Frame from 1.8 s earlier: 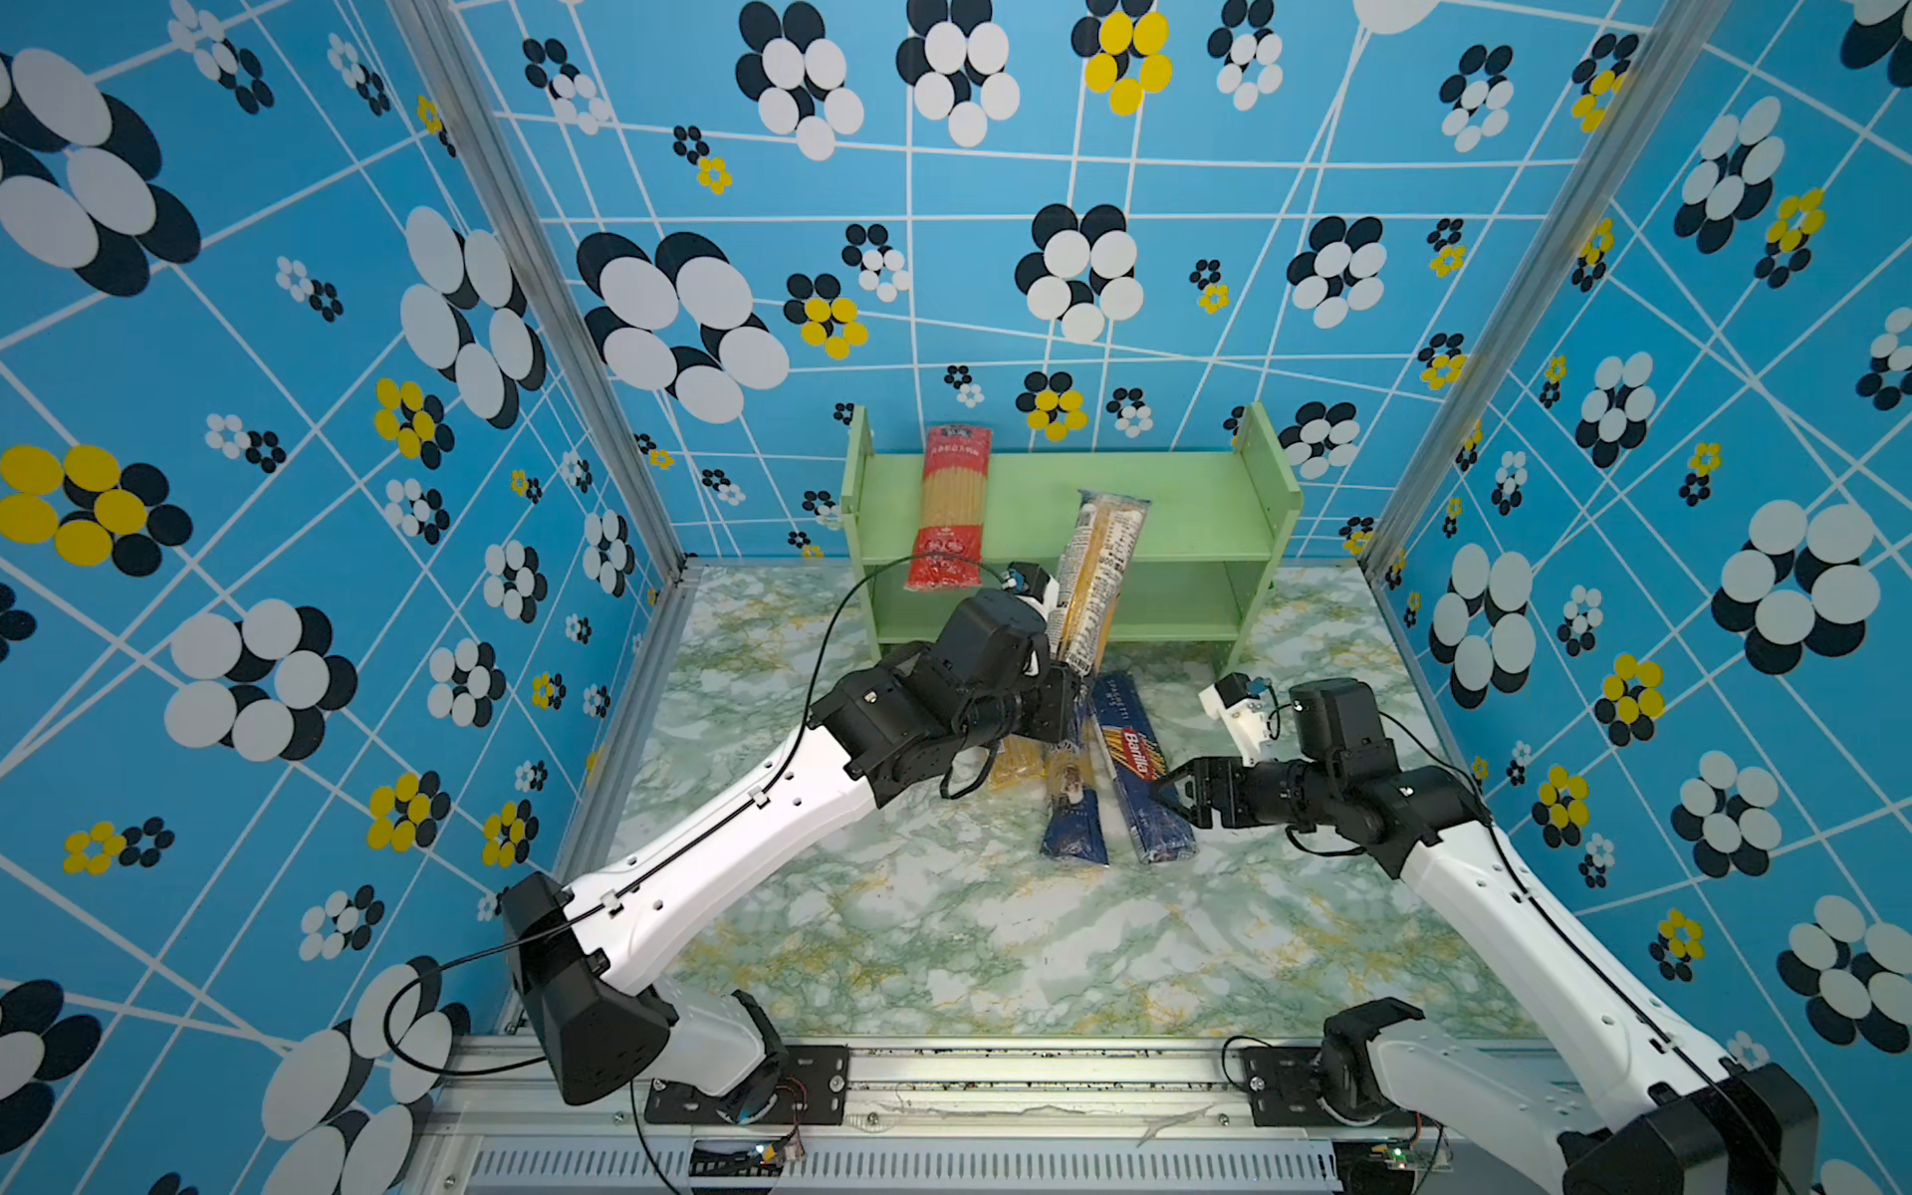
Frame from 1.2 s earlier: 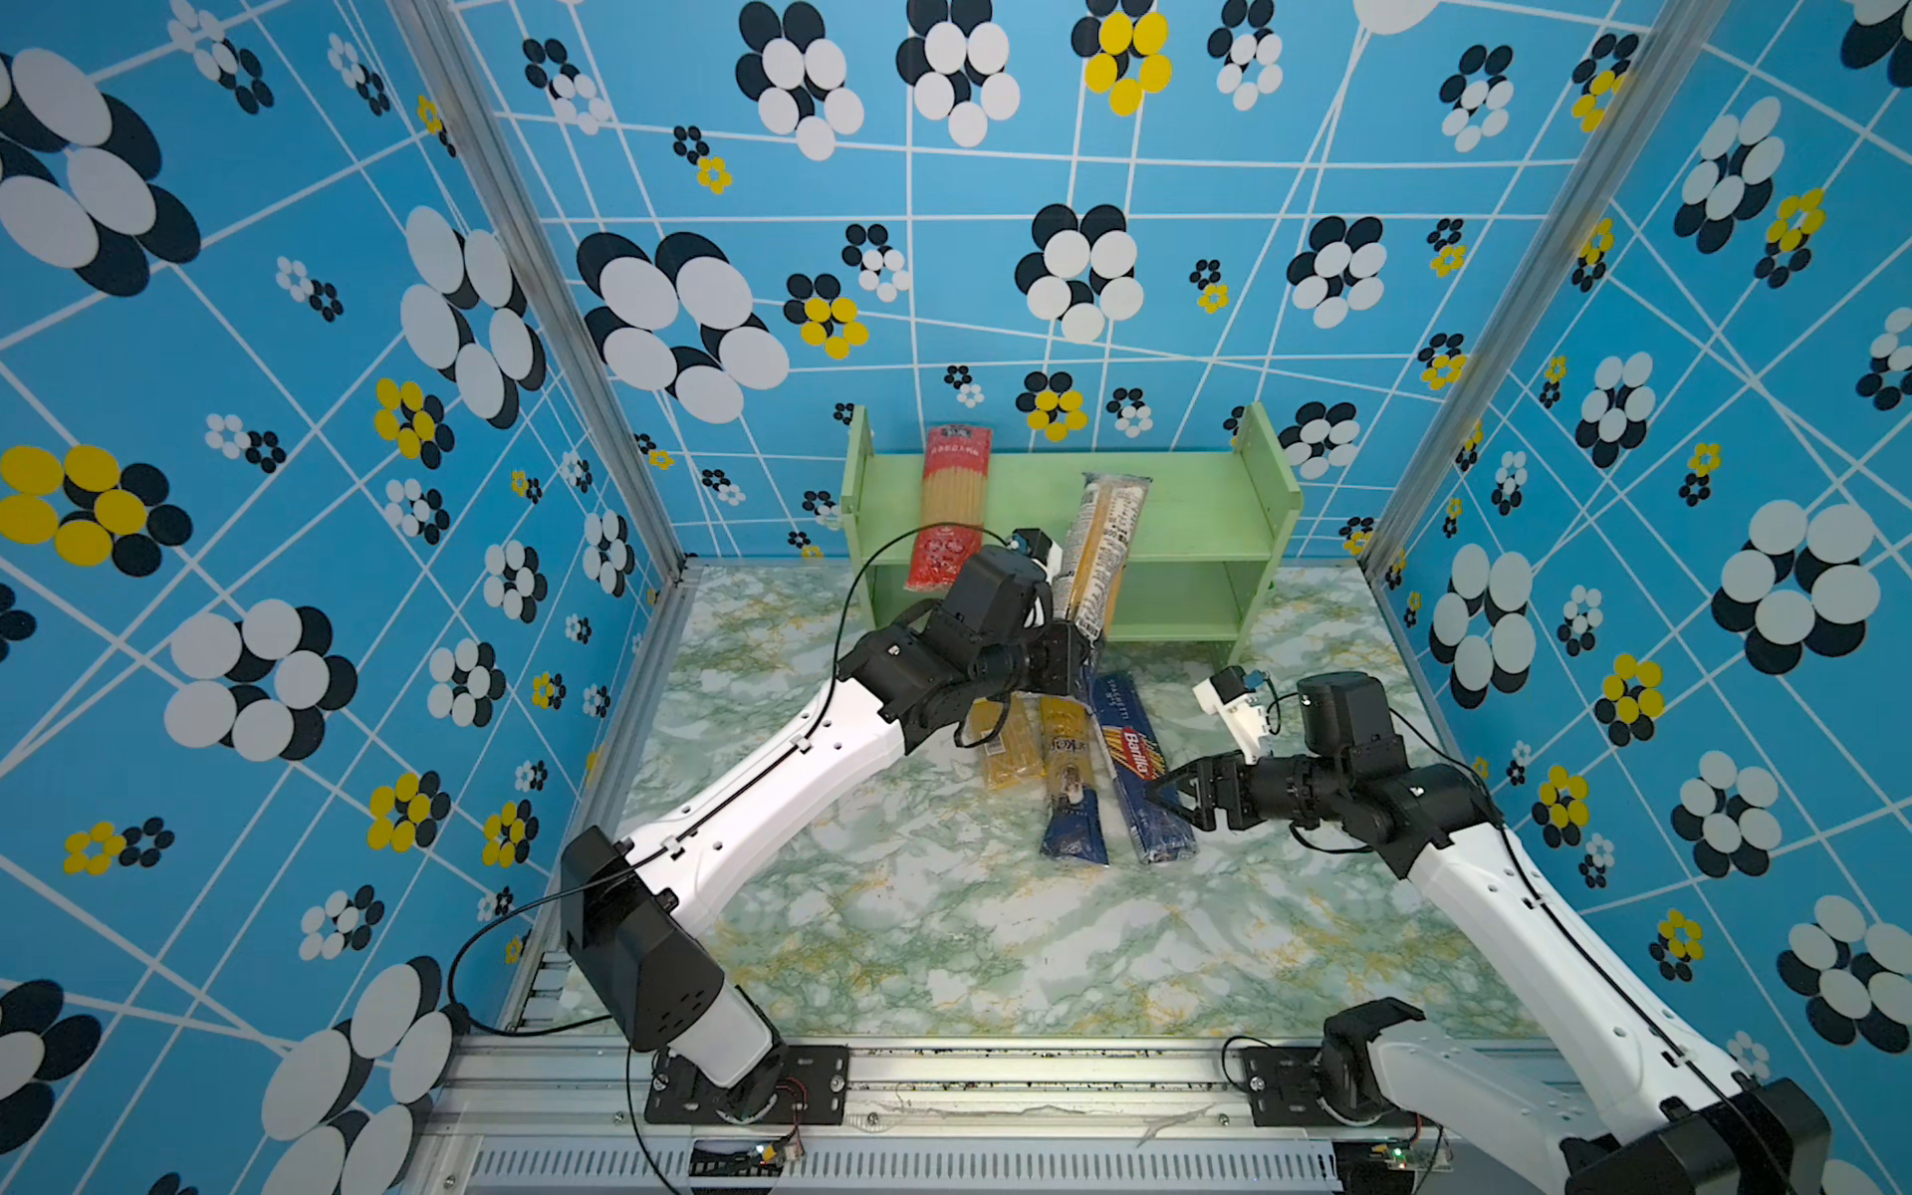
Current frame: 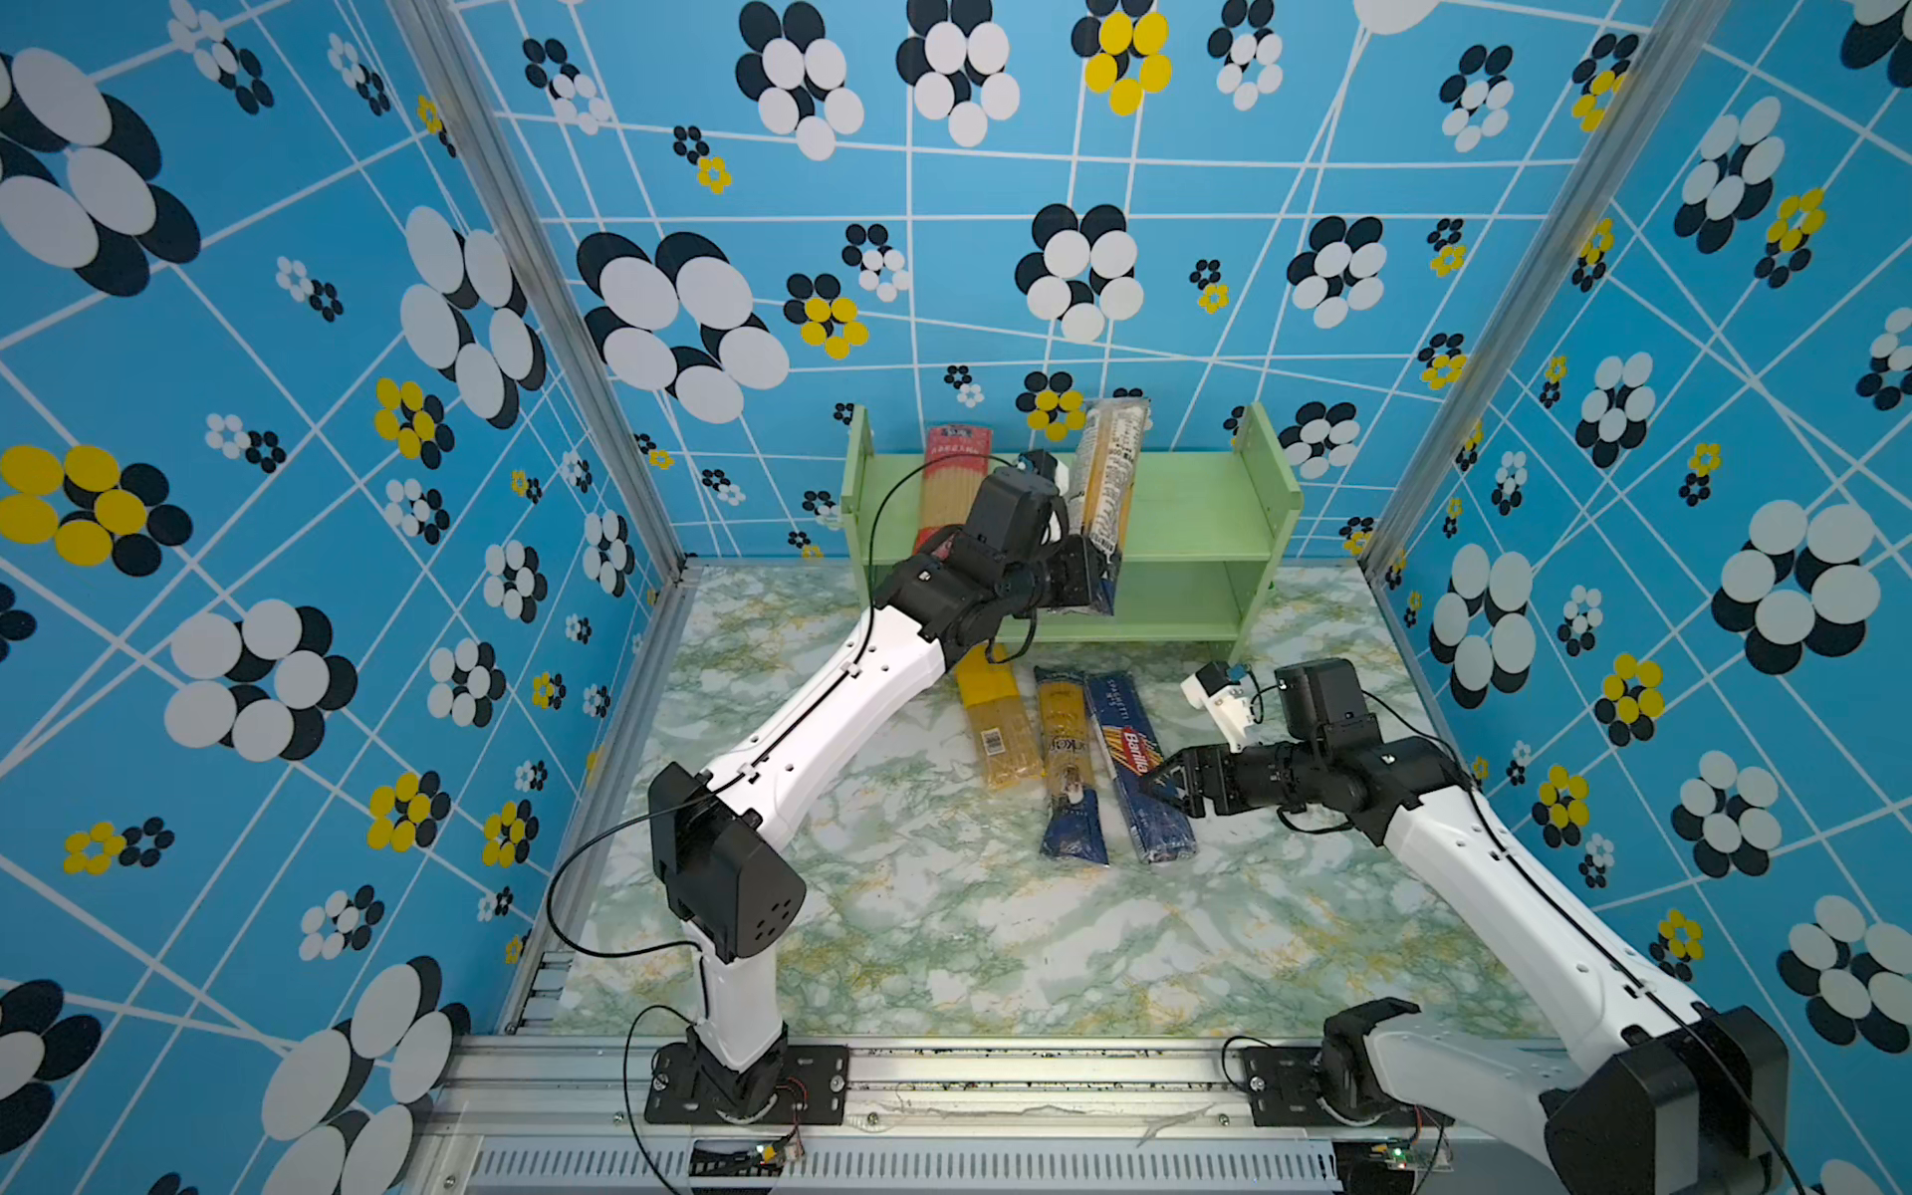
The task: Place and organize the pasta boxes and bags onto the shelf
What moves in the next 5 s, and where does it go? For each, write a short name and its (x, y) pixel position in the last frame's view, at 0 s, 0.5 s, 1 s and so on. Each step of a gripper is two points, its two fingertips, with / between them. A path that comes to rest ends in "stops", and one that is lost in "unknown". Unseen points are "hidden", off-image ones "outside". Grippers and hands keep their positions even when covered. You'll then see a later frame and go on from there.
white and clear spaghetti bag: (1105, 505) (1096, 484) (1075, 484) (1066, 486) (1062, 490) (1066, 497) stops
robot's left gripper: (1081, 561)/(1106, 559) (1078, 538)/(1102, 534) (1061, 535)/(1085, 529) (1052, 535)/(1075, 529) (1047, 529)/(1077, 522) (1052, 498)/(1089, 487) (1039, 518)/(1090, 510) (986, 639)/(1038, 638) (935, 758)/(985, 755) (913, 797)/(967, 790) (902, 800)/(957, 788)
robot's right gripper: (1138, 786)/(1173, 781) (1137, 783)/(1172, 778) (1137, 784)/(1171, 779) (1135, 785)/(1170, 780) (1135, 783)/(1169, 779) (1134, 782)/(1169, 777) (1141, 776)/(1181, 774) (1146, 793)/(1193, 796) (1099, 819)/(1150, 819) (1077, 834)/(1130, 833) (1049, 831)/(1109, 828)

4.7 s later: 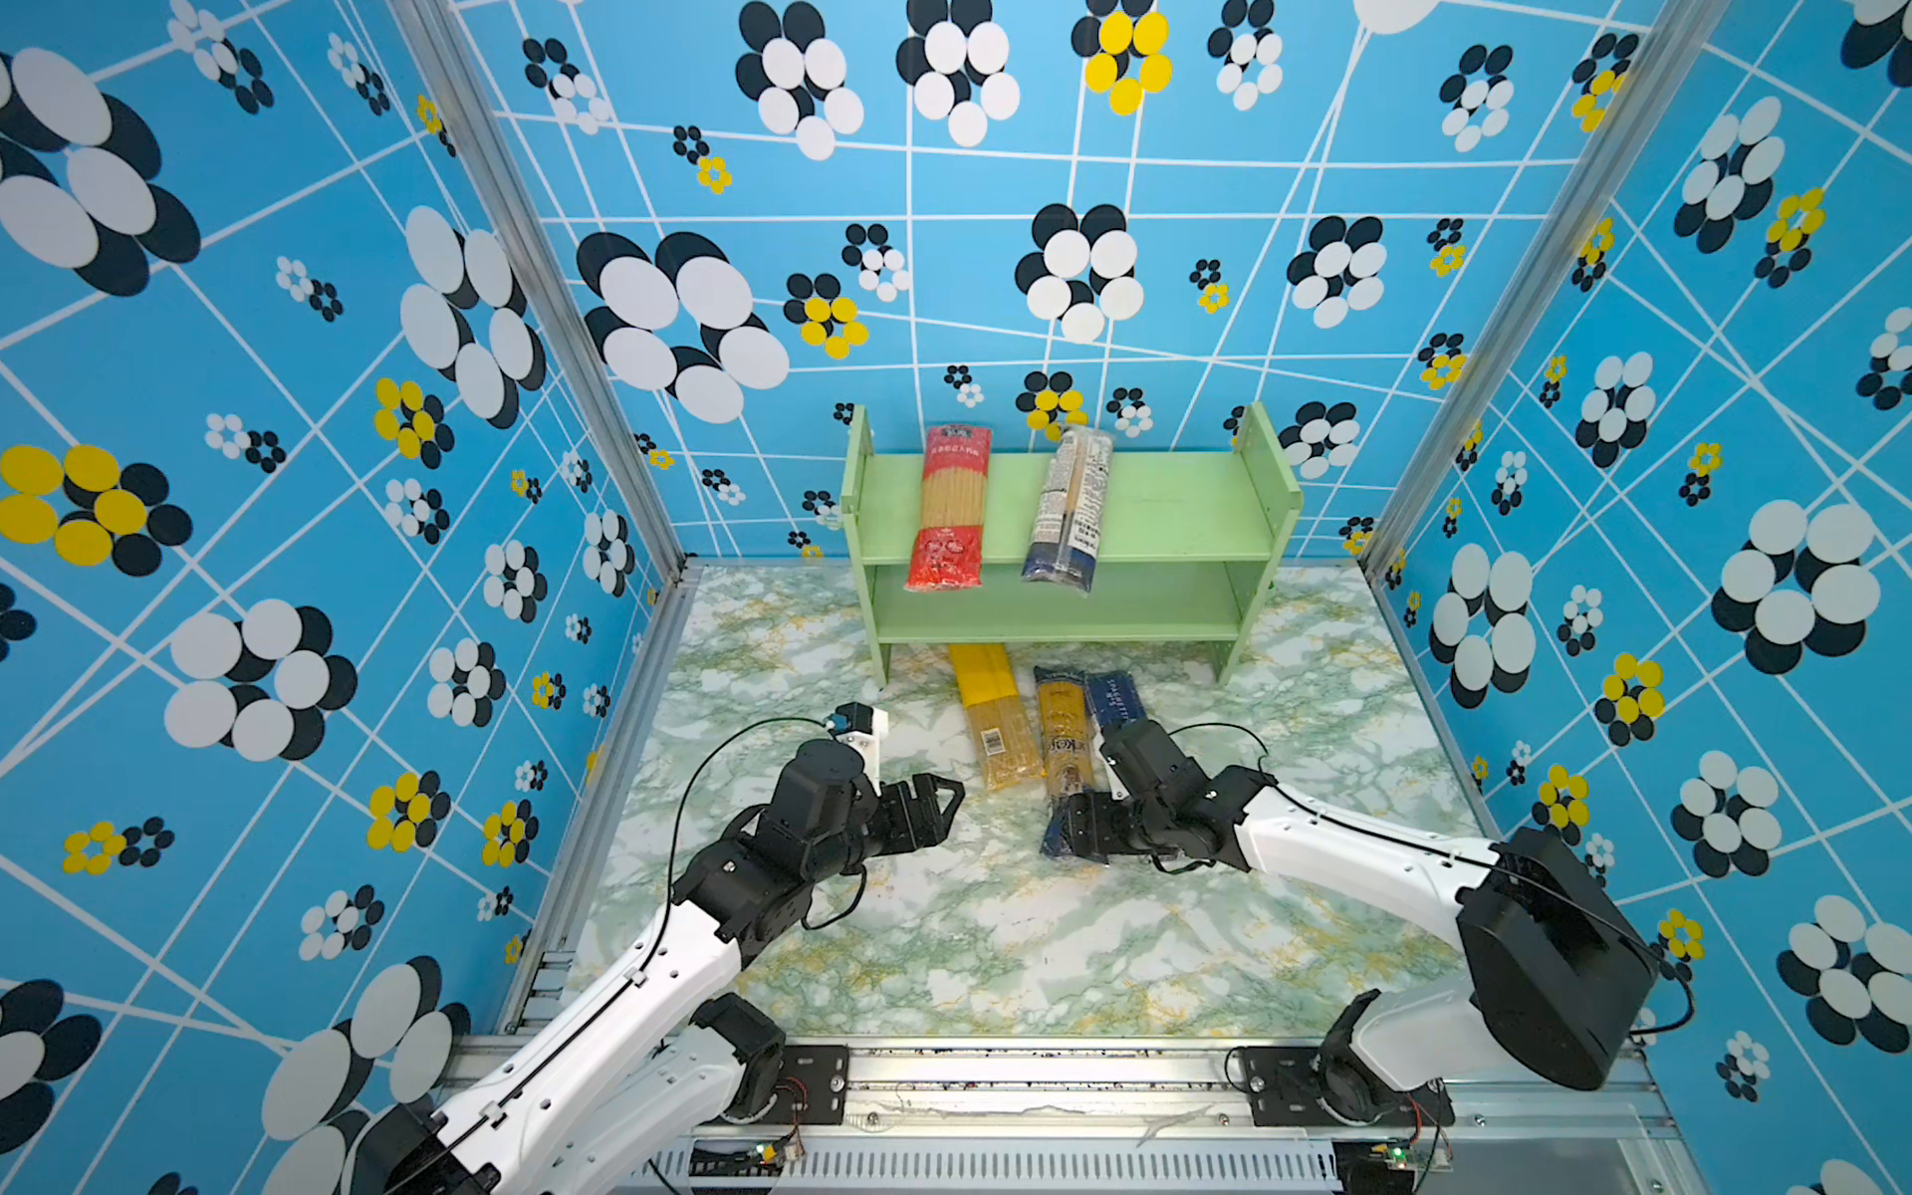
yellow and navy spaghetti bag: (1067, 762) (1067, 762) (1067, 762) (1067, 762) (1064, 757) (1064, 754) (1066, 751) (1071, 746) (1089, 727) (1120, 721) (1162, 704)
robot's right gripper: (1062, 830)/(1116, 827) (1048, 829)/(1109, 826) (1037, 821)/(1097, 817) (1049, 825)/(1097, 819) (1057, 822)/(1086, 819) (1061, 819)/(1085, 816) (1067, 812)/(1088, 807) (1079, 805)/(1100, 800) (1095, 781)/(1117, 777) (1129, 786)/(1152, 781) (1176, 780)/(1200, 777)

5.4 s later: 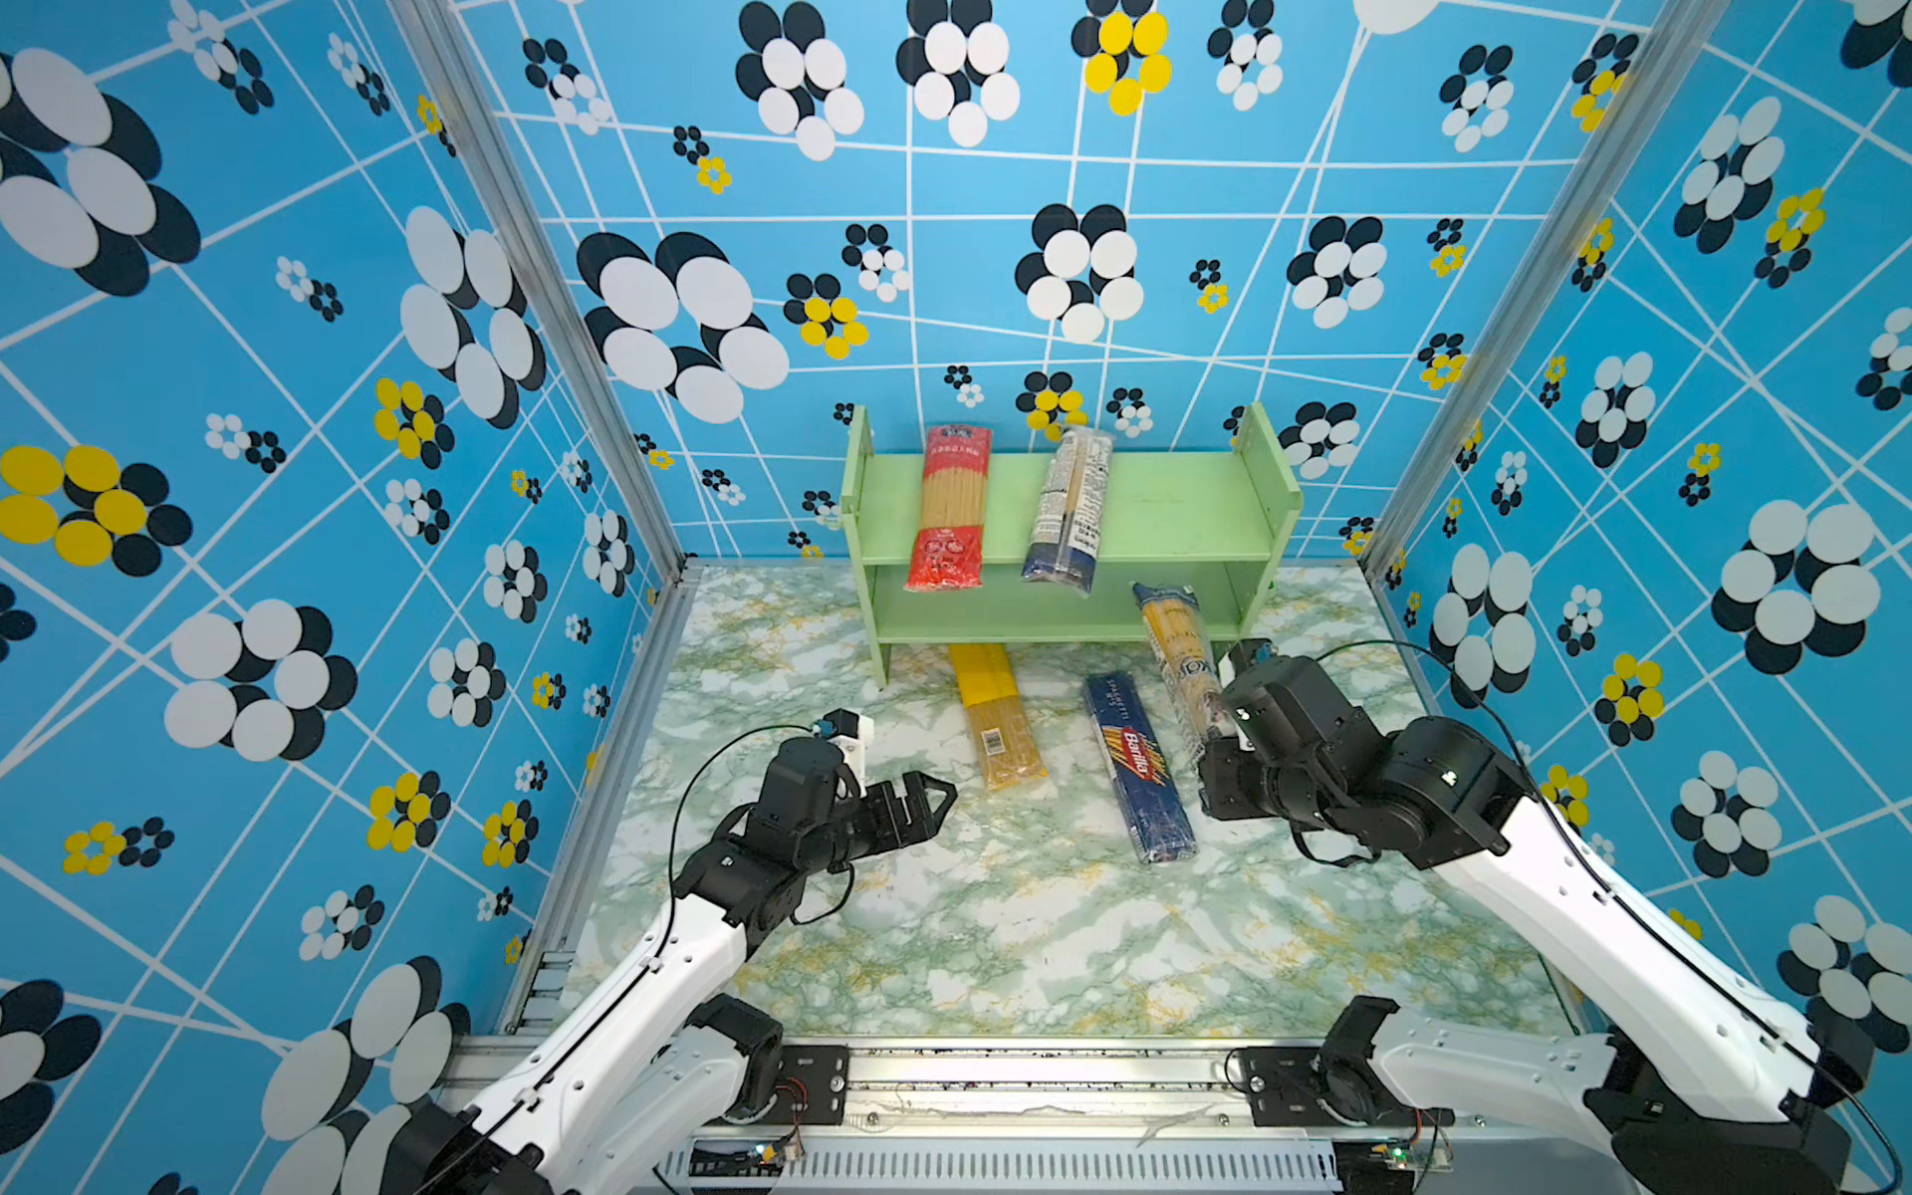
yellow and navy spaghetti bag: (1195, 687) (1222, 630) (1221, 551) (1184, 488) (1187, 457) (1178, 474) (1171, 487) stops
robot's right gripper: (1202, 767)/(1228, 765) (1226, 715)/(1253, 714) (1227, 625)/(1254, 625) (1182, 544)/(1207, 543) (1180, 522)/(1203, 522) (1171, 536)/(1193, 535) (1170, 536)/(1192, 535) (1165, 531)/(1189, 531) (1155, 516)/(1206, 516) (1182, 497)/(1247, 493) (1167, 663)/(1226, 656)

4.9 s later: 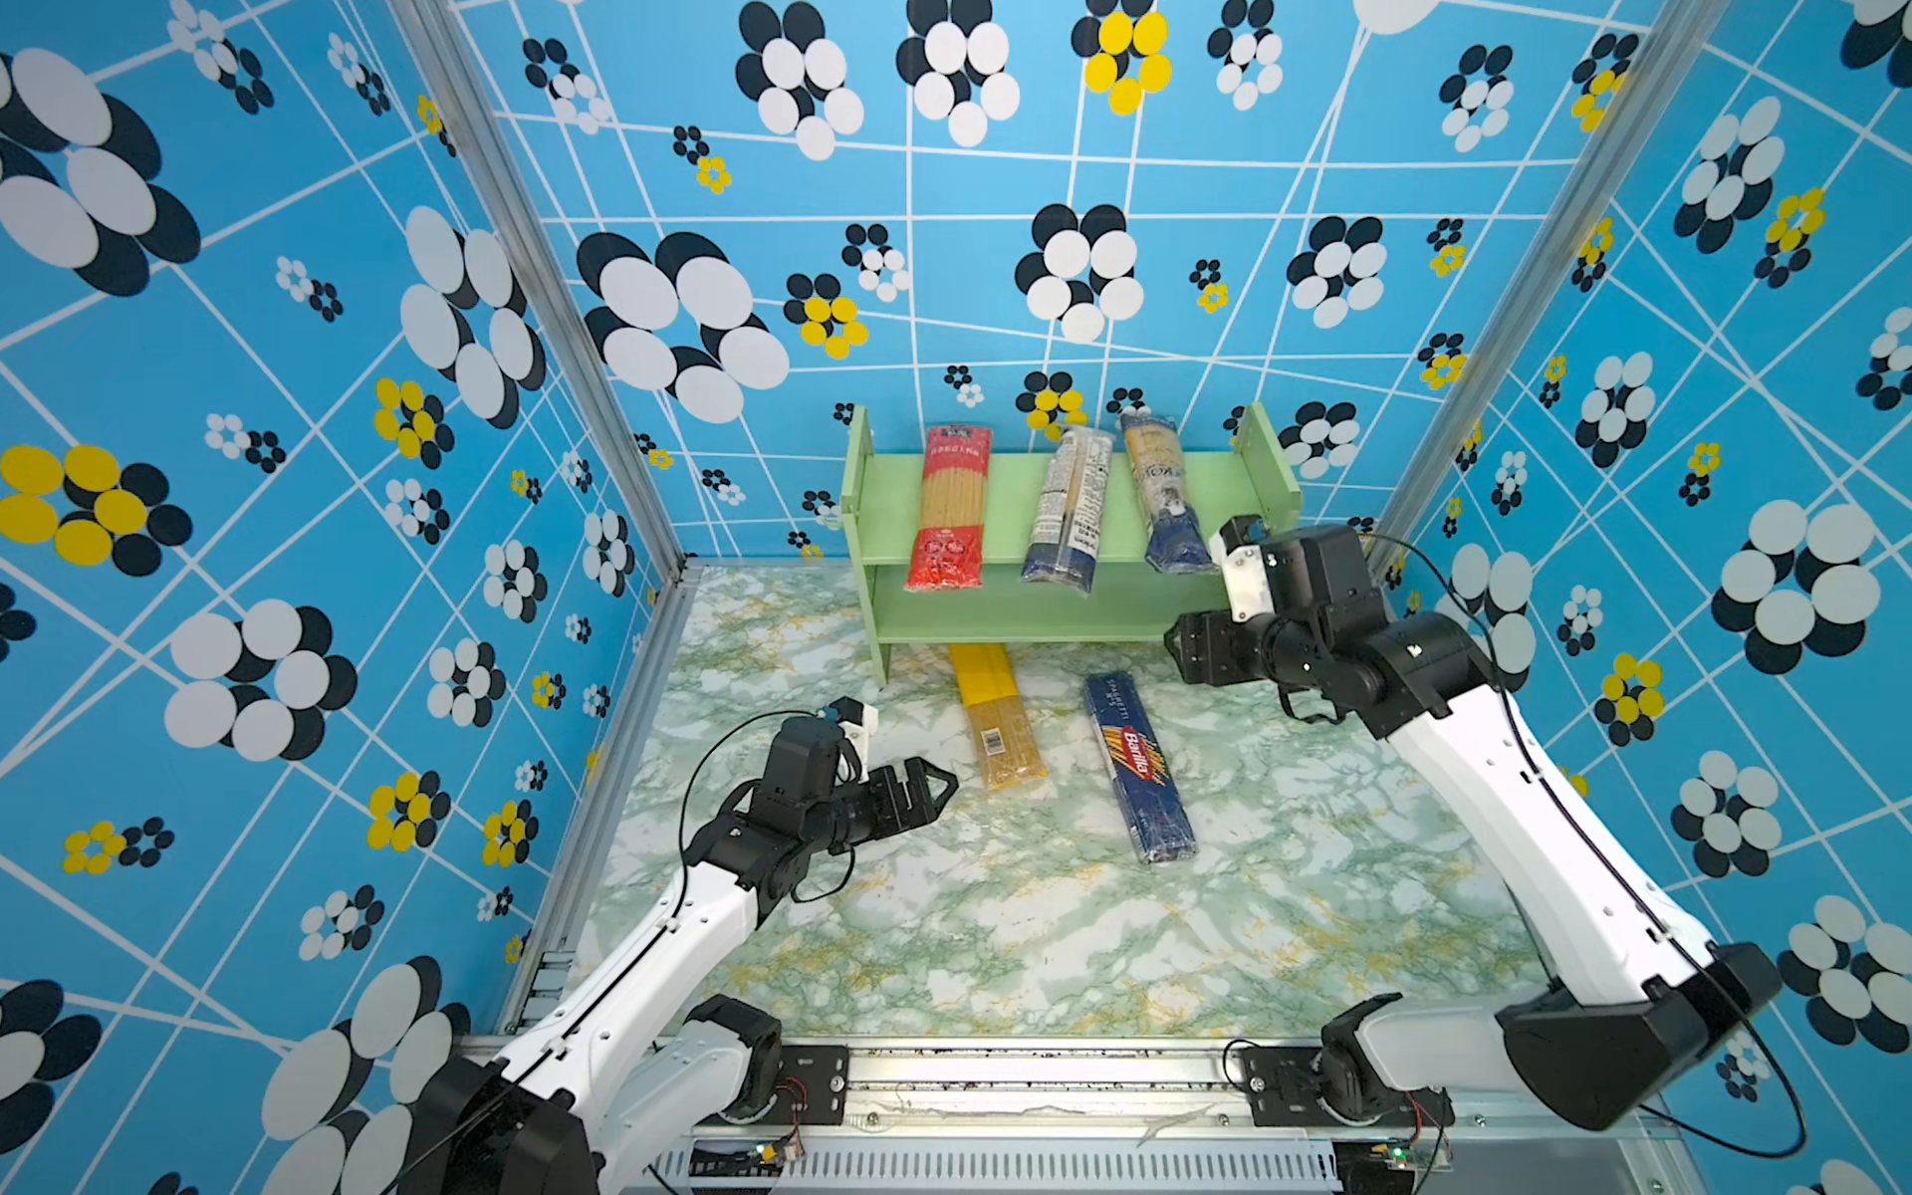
robot's left gripper: (899, 803)/(956, 783) (921, 815)/(984, 800) (929, 784)/(993, 774) (963, 759)/(1028, 753) (966, 761)/(1034, 756) (975, 754)/(1043, 747) (977, 755)/(1044, 749) (972, 755)/(1024, 753) (946, 760)/(1014, 759) (966, 758)/(999, 756) (970, 764)/(995, 763)
robot's right gripper: (1167, 639)/(1228, 631) (1146, 746)/(1202, 744) (1141, 768)/(1196, 769) stops

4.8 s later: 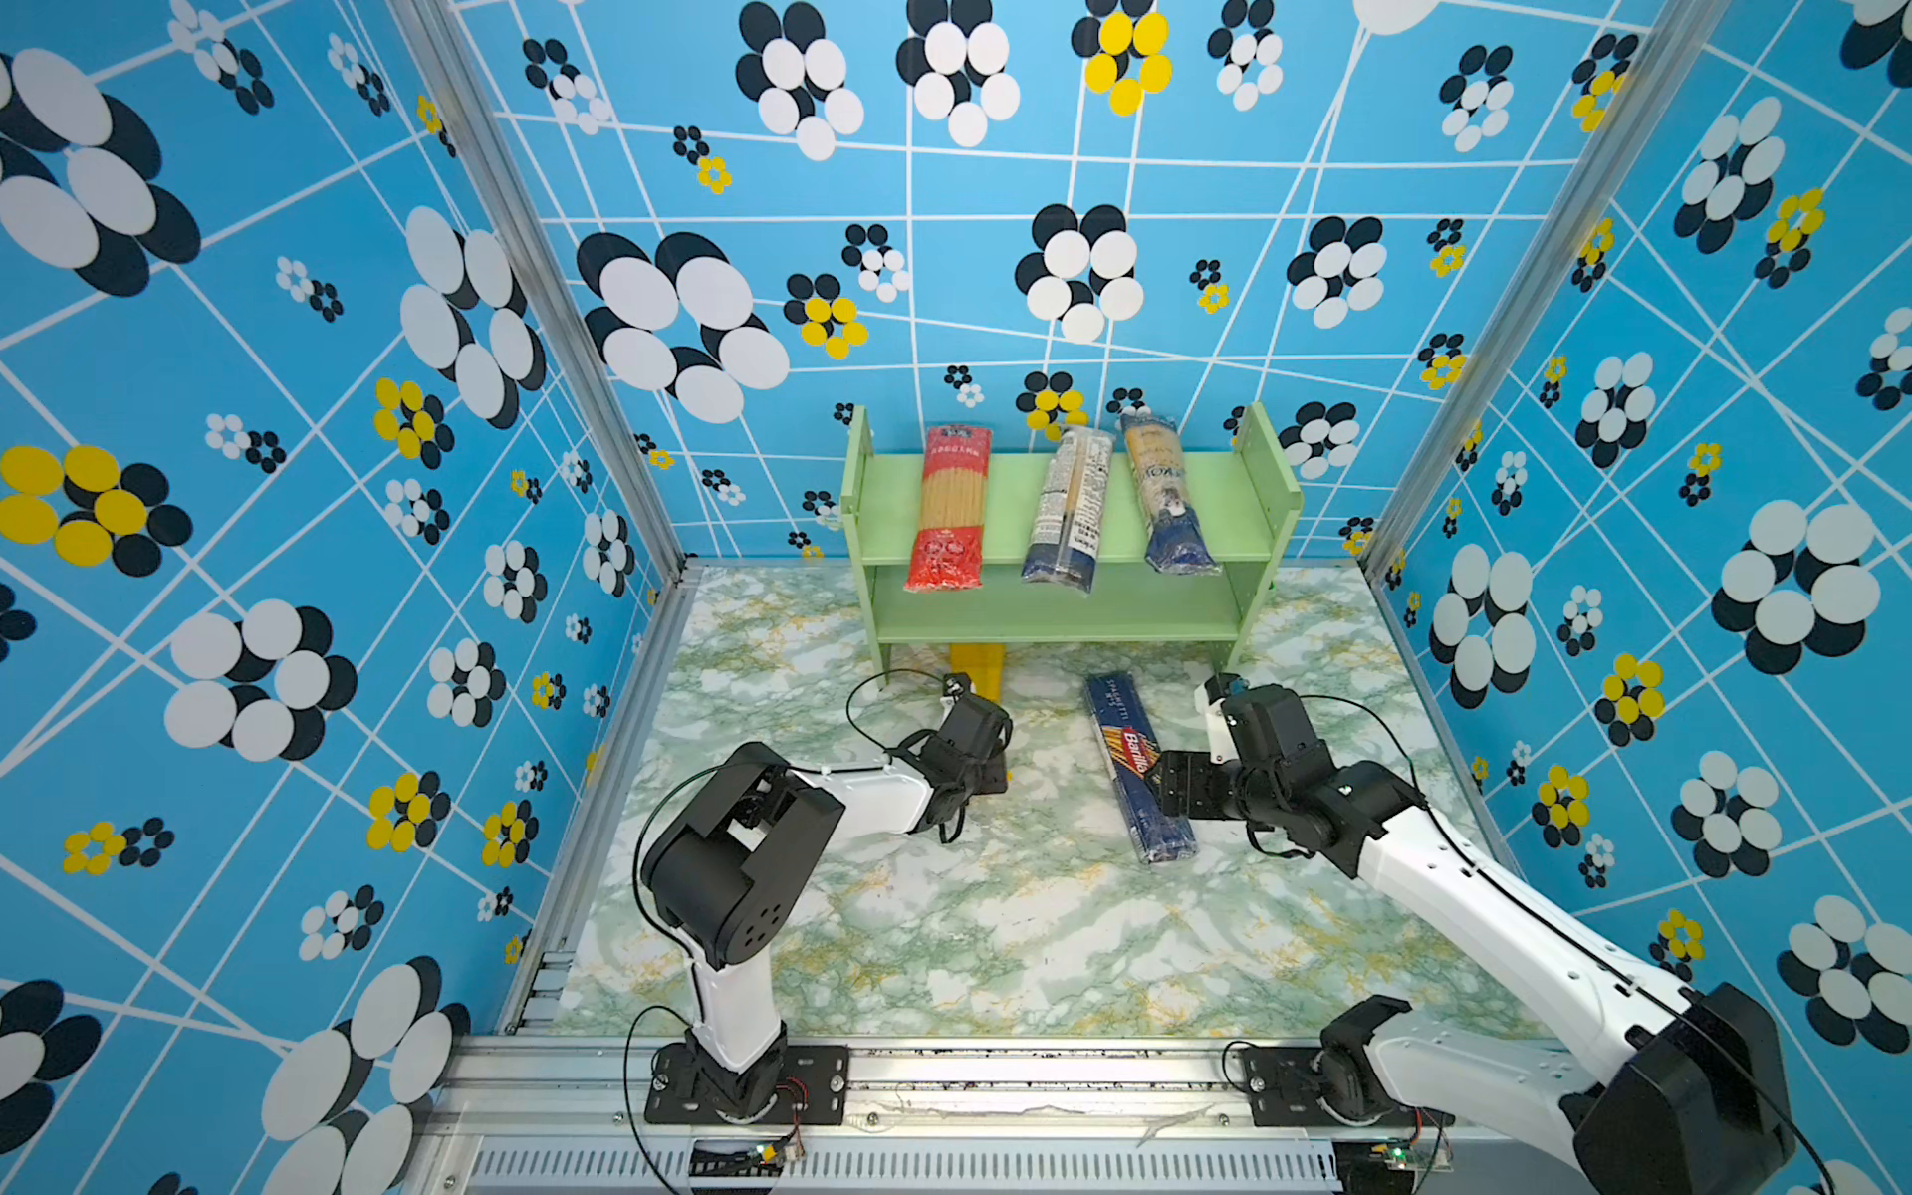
yellow spaghetti bag: (977, 711) (981, 729) (983, 732) (983, 721) (986, 704) (992, 677) (996, 654) (999, 637) (999, 626) (999, 612) (1001, 600)
robot's left gripper: (970, 759)/(995, 757) (973, 775)/(998, 774) (966, 783)/(991, 781) (963, 786)/(988, 783) (963, 775)/(988, 771) (986, 735)/(1010, 731) (991, 707)/(1014, 700) (1000, 696)/(1021, 687) (1005, 681)/(1024, 670) (1009, 661)/(1026, 649) (1009, 647)/(1024, 634)

